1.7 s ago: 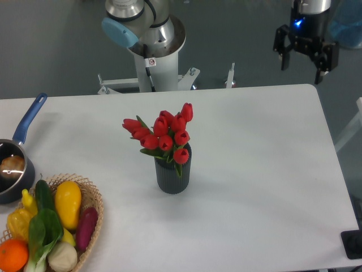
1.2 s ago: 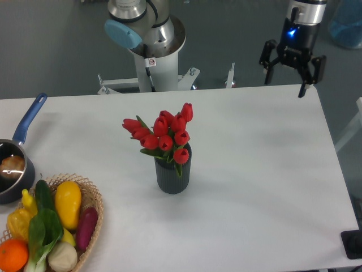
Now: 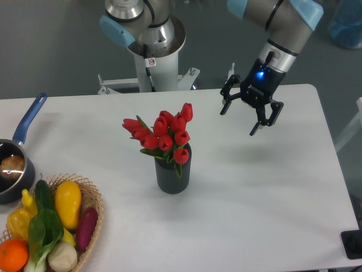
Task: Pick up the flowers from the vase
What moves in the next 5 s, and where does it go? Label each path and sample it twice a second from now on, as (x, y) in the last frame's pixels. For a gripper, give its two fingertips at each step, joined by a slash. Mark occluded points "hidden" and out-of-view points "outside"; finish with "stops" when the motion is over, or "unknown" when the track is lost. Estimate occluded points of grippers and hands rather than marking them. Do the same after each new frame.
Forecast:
gripper: (250, 135)/(223, 116) (249, 140)/(220, 121) (249, 143)/(219, 123) (254, 142)/(225, 122) (244, 137)/(216, 117) (228, 131)/(200, 109) (223, 128)/(195, 106) (236, 122)/(206, 101) (226, 126)/(197, 104) (205, 139)/(182, 115) (200, 148)/(178, 123)

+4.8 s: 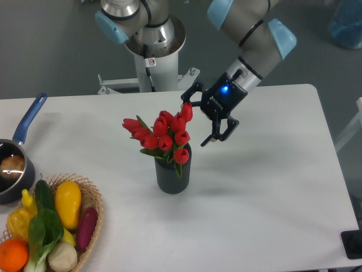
gripper: (202, 144)/(179, 119) (197, 154)/(176, 129) (192, 160)/(171, 134) (184, 161)/(164, 135) (182, 160)/(161, 134) (180, 160)/(161, 135) (183, 160)/(162, 134) (176, 158)/(160, 138) (177, 157)/(161, 138) (175, 154)/(163, 140) (174, 153)/(163, 139)

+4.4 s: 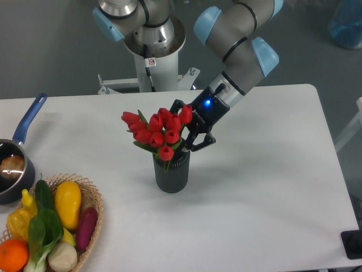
red tulip bouquet: (159, 136) (160, 135) (161, 134) (162, 131) (163, 126) (167, 120) (174, 109) (185, 97) (208, 85) (222, 81) (232, 79)
gripper: (175, 155)/(163, 139) (175, 153)/(163, 139) (173, 148)/(164, 137) (174, 145)/(164, 134) (172, 142)/(162, 132) (179, 138)/(168, 127) (181, 129)/(169, 119) (189, 118)/(176, 107) (212, 107)/(197, 96) (225, 101)/(210, 90) (234, 103)/(218, 93)

